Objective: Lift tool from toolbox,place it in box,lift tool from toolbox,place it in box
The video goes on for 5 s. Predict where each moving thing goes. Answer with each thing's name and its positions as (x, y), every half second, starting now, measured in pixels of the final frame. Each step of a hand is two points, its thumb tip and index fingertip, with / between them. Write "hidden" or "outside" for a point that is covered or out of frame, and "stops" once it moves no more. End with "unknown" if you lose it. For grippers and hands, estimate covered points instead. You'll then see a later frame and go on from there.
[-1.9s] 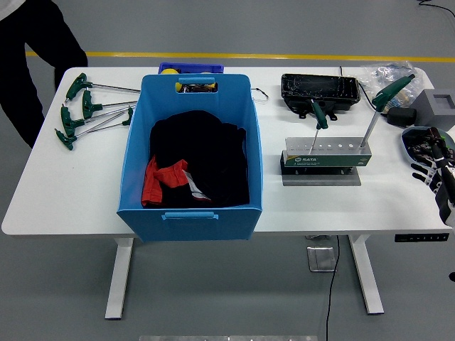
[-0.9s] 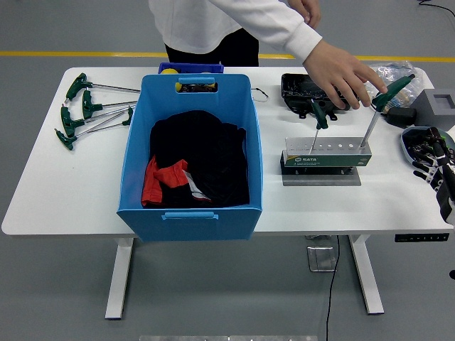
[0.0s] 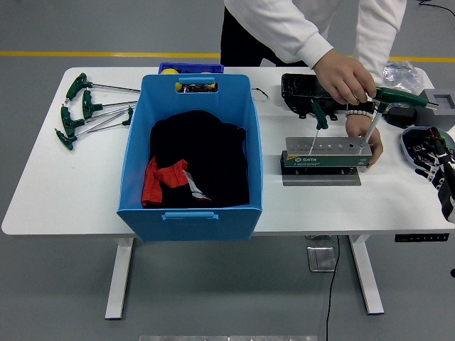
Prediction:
large green T-handle hex key: (390, 110) (389, 112) (389, 110) (388, 110) (387, 109) (387, 109) (386, 109) (386, 108) (386, 108) (383, 106) (381, 101)
right robot hand: (434, 129)/(426, 146) (451, 139)/(441, 143) outside (418, 108)/(454, 67) (387, 109)/(405, 58) (368, 111)/(380, 73) (363, 112)/(383, 80) (362, 112)/(389, 83) (364, 108)/(395, 84) (363, 102)/(396, 79) (362, 98)/(395, 74)
human hand on the left: (368, 88)/(374, 96) (297, 40)/(293, 52) (213, 64)/(203, 64) (218, 66)/(208, 64) stops
human hand on the right: (352, 144)/(368, 166) (346, 142)/(368, 152) stops

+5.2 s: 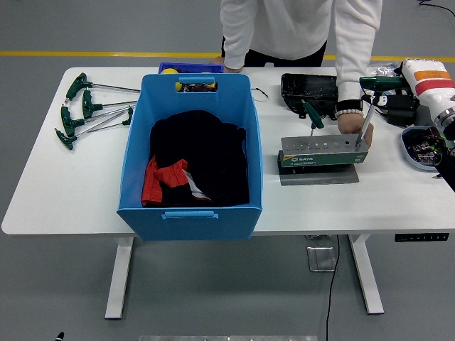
large green T-handle hex key: (380, 98) (381, 92) (384, 79) (381, 52) (340, 16) (245, 48) (211, 124) (193, 157) (182, 194) stops
right robot hand: (361, 97)/(395, 71) (365, 94)/(397, 65) (371, 75)/(404, 50) (370, 47)/(404, 20) (340, 0)/(370, 0) (232, 53)/(253, 10) (208, 124)/(208, 85) (212, 127)/(211, 86) (222, 127)/(226, 93) (267, 135)/(272, 105) (282, 154)/(288, 126)
human hand on the right: (343, 139)/(368, 149) (341, 140)/(366, 149) (339, 139)/(364, 149) (339, 139)/(363, 148) (331, 128)/(337, 129) (284, 136)/(299, 141) (285, 138)/(298, 142) stops

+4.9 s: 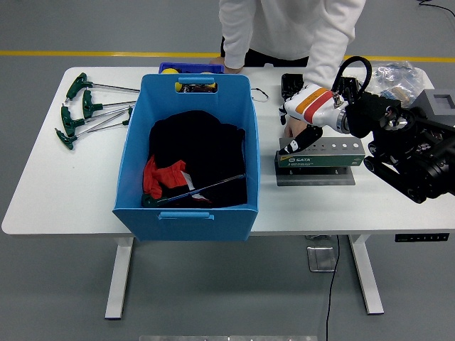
small green T-handle hex key: (312, 124) (312, 124) (312, 124) (315, 125) (316, 126) (319, 126) (321, 126) (325, 123) (329, 116) (333, 98) (320, 71)
grey and green tool rack: (319, 161) (319, 161) (319, 161) (321, 162) (322, 162) (325, 163) (328, 164) (331, 166) (335, 164) (340, 161) (336, 156)
right robot hand: (279, 153)/(283, 124) (293, 159)/(306, 137) (293, 160)/(307, 138) (296, 158)/(313, 136) (302, 159)/(319, 136) (307, 159)/(325, 135) (306, 156)/(325, 133) (306, 145)/(327, 127) (309, 133)/(330, 116) (313, 114)/(331, 97) (299, 86)/(317, 66)
human hand on the right: (287, 139)/(299, 143) (287, 139)/(299, 143) (287, 139)/(299, 143) (290, 140)/(301, 144) (291, 140)/(302, 144) (293, 140)/(305, 145) (295, 141)/(306, 145) (298, 141)/(310, 146) (303, 139)/(314, 145) (311, 136)/(322, 142) (314, 128)/(323, 135)

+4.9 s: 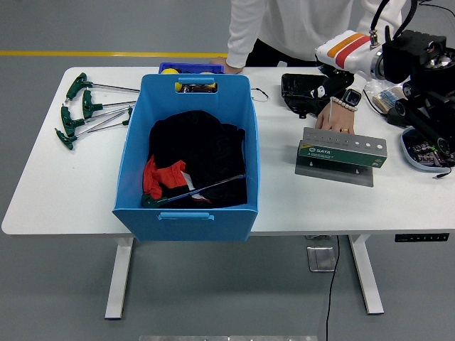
small green T-handle hex key: (331, 78) (275, 40) (202, 98) (223, 171) (231, 200) stops
grey and green tool rack: (339, 156) (325, 155) stops
right robot hand: (311, 94)/(328, 75) (250, 57)/(270, 30) (186, 121)/(192, 92) (207, 131)/(195, 85) (235, 136)/(220, 85) (284, 117)/(286, 73) (334, 97)/(347, 72) (395, 97)/(387, 102) (424, 123)/(403, 138) (415, 137)/(396, 152) (405, 136)/(386, 151)
human hand on the left: (219, 67)/(209, 64) (219, 67)/(209, 64) (207, 30)/(198, 36) (208, 12)/(201, 14) outside outside outside outside outside outside outside
human hand on the right: (317, 129)/(326, 135) (302, 127)/(311, 133) (296, 129)/(304, 131) outside outside outside outside outside outside outside outside

